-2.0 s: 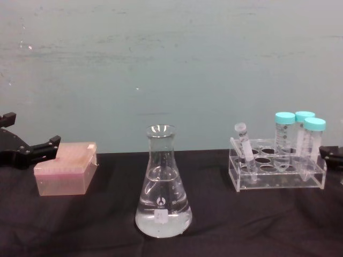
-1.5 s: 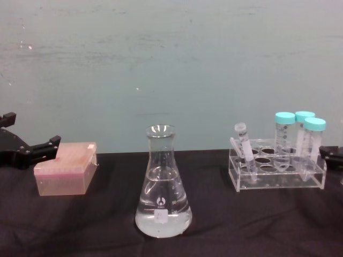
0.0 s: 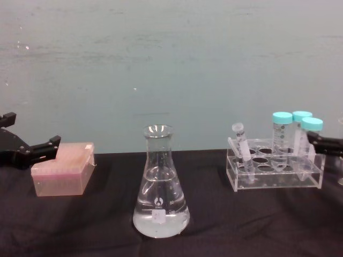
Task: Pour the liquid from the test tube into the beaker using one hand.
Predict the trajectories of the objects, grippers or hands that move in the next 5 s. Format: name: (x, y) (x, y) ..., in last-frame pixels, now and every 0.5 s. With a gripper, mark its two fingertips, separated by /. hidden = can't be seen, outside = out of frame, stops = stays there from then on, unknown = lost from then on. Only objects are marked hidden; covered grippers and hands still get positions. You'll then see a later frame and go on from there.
right gripper: (309, 137)/(342, 111) (283, 126)/(316, 102) (264, 124)/(294, 100) (250, 131)/(277, 107) (241, 141)/(266, 117) (236, 146)/(259, 122) (233, 147)/(256, 123) (231, 148)/(254, 124) (229, 148)/(253, 125) (231, 146)/(250, 127) (235, 143)/(248, 130)

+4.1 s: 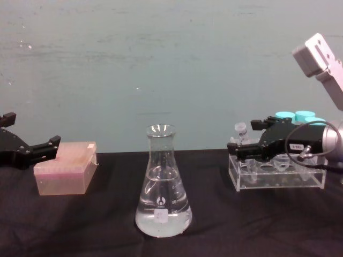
small clear test tube: (247, 152) (246, 151) (245, 151) (244, 150) (245, 148) (246, 135) (247, 113) (243, 101) (239, 88) (226, 82) (207, 82)
right gripper: (229, 148)/(252, 125) (232, 145)/(250, 128) (235, 142)/(247, 130) (238, 140)/(245, 133) (238, 138)/(245, 131) (240, 125)/(247, 118) (242, 104)/(249, 97) (237, 92)/(245, 84) (232, 81)/(240, 72) (219, 75)/(227, 65) (200, 75)/(207, 64)

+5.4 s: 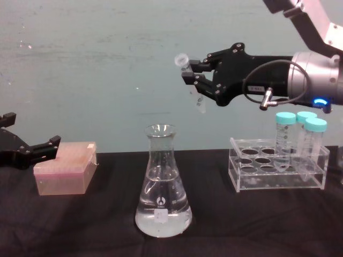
small clear test tube: (192, 82) (185, 95) (184, 99) (182, 103) (181, 107) (179, 108) (179, 107) (179, 105) (179, 103) (179, 101) (178, 99)
right gripper: (184, 78)/(191, 65) (177, 93)/(182, 79) (175, 99)/(179, 85) (173, 106)/(176, 91) (172, 112)/(174, 96) (170, 114)/(172, 99) (170, 115)/(171, 100) (172, 113)/(172, 97) (173, 112)/(172, 96) (173, 110)/(172, 94) (173, 109)/(172, 93)

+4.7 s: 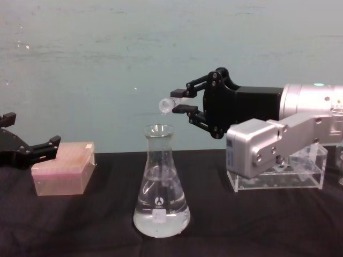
small clear test tube: (178, 100) (178, 99) (179, 99) (179, 98) (179, 95) (198, 84) (225, 78) (237, 89) (244, 108) (247, 124) (244, 133)
right gripper: (173, 109)/(171, 94) (174, 108)/(172, 93) (176, 108)/(174, 92) (176, 107)/(173, 91) (175, 104)/(173, 88) (189, 89)/(191, 74) (217, 75)/(223, 63) (232, 79)/(239, 71) (239, 97)/(246, 90) (241, 113)/(248, 106) (238, 122)/(245, 116)

